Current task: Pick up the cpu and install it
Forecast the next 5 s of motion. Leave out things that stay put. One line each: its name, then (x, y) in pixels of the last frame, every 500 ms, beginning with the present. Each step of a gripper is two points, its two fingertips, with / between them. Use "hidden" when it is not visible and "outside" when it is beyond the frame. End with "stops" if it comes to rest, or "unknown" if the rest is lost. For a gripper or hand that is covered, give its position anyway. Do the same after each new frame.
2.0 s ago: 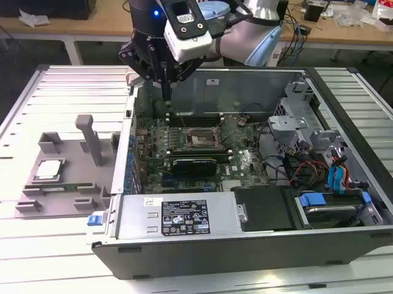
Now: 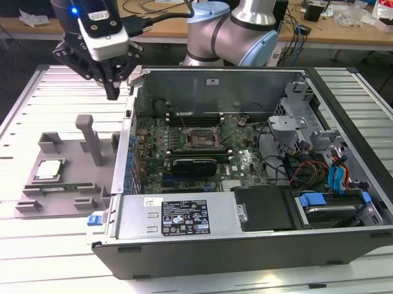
gripper: (116, 100)/(116, 100) (104, 100)/(103, 100) (91, 100)/(91, 100) (81, 100)/(80, 100) (66, 100)/(65, 100) (55, 100)/(54, 100) (43, 100)/(43, 100) (32, 100)/(32, 100) (23, 100)/(22, 100) (12, 100)/(12, 100) (5, 100)/(5, 100)

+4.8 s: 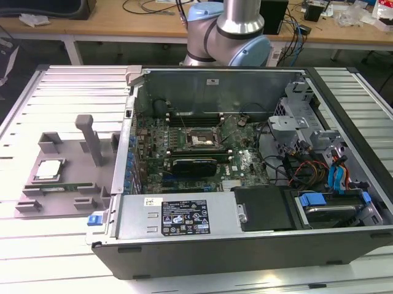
gripper: (8, 100)/(8, 100) (1, 100)/(0, 100) outside outside outside outside (3, 99)/outside (3, 99)/outside (1, 103)/outside (1, 105)/outside (2, 106)/outside

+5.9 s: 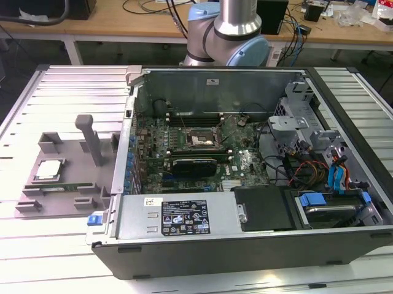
gripper: (4, 108)/outside (4, 109)/outside (5, 110)/outside (5, 110)/outside (6, 111)/outside (7, 113)/outside (8, 115)/outside (9, 116)/outside (10, 117)/outside stops

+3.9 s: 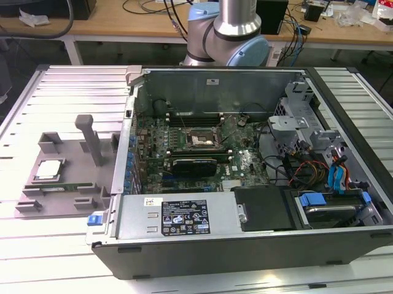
gripper: (10, 117)/outside (10, 118)/outside (11, 119)/outside (12, 120)/outside (13, 121)/outside (14, 122)/outside (14, 123)/outside (15, 124)/outside (16, 125)/outside (17, 127)/outside (18, 129)/outside

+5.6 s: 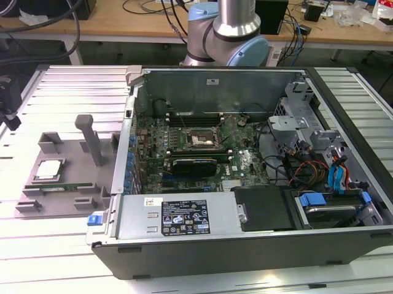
gripper: (19, 131)/outside (20, 132)/outside (21, 133)/outside (22, 135)/outside (23, 136)/outside (24, 137)/(1, 137) (25, 139)/(2, 139) (26, 140)/(3, 140) (32, 147)/(9, 147) (37, 148)/(14, 148) (38, 148)/(15, 149)

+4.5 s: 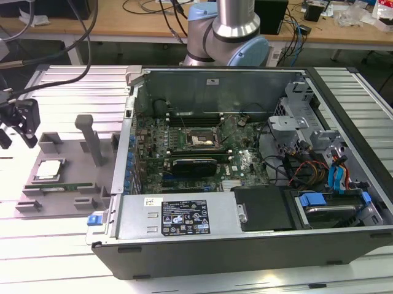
gripper: (37, 148)/(14, 148) (38, 148)/(15, 149) (39, 149)/(16, 150) (40, 151)/(18, 151) (41, 152)/(19, 153) (42, 153)/(20, 154) (43, 155)/(21, 155) (44, 156)/(22, 156) (45, 157)/(23, 158) (46, 158)/(24, 159) (47, 160)/(25, 161)

